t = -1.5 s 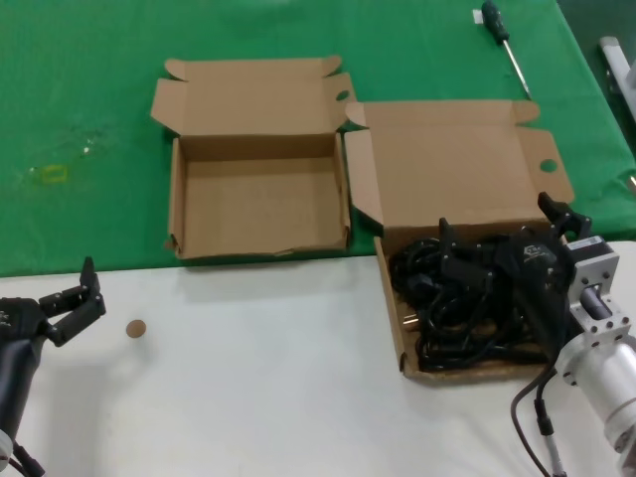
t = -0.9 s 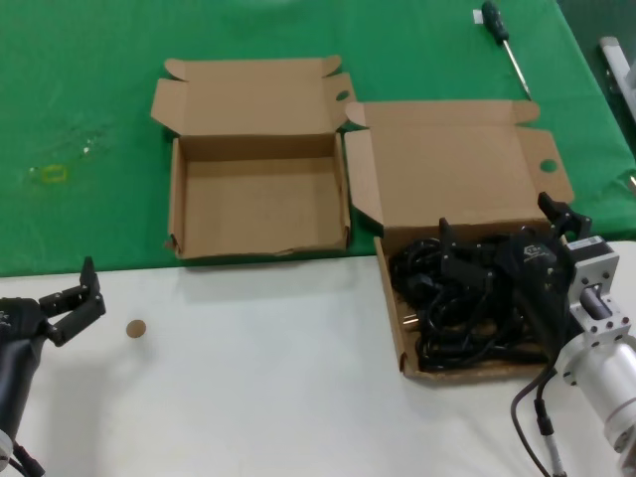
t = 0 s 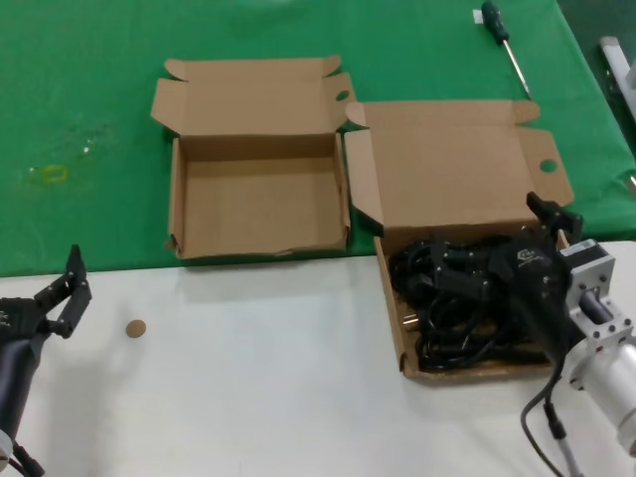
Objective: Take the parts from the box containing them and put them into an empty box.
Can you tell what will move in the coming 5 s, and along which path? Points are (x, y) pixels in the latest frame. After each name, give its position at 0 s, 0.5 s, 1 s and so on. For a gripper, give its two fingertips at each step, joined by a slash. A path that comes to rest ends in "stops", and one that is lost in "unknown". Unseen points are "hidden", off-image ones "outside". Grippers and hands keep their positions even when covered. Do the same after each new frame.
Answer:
black power cord: (472, 287) (472, 287) (472, 287) (472, 287) (472, 287) (471, 284) (474, 273) (477, 263) (484, 229) (414, 198) (353, 188)
robot's left gripper: outside/(78, 253) (13, 251)/(62, 248) (31, 247)/(46, 246) stops
robot's right gripper: (439, 235)/(532, 200) (439, 234)/(514, 160) (466, 271)/(488, 165) (503, 316)/(476, 225) (510, 305)/(475, 228) (503, 301)/(473, 237) (491, 285)/(474, 250) (493, 274)/(487, 258) (492, 239)/(489, 225) (419, 206)/(416, 192) (318, 184)/(316, 169)

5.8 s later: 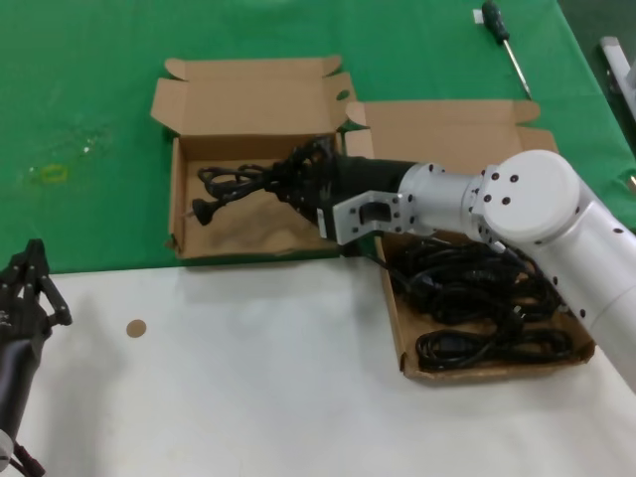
robot's left gripper: (34, 247)/(42, 246) (34, 247)/(42, 246) (34, 247)/(42, 246) (34, 247)/(42, 246) (32, 247)/(44, 246) (17, 250)/(58, 247) outside/(74, 251) outside/(87, 257) stops
robot's right gripper: (274, 186)/(272, 173) (282, 182)/(279, 165) (290, 195)/(283, 153) (307, 204)/(299, 134) (311, 213)/(306, 125) (310, 219)/(330, 124) (323, 218)/(371, 131) (354, 217)/(424, 147) (399, 220)/(486, 173) (447, 226)/(542, 201) (449, 226)/(543, 201)

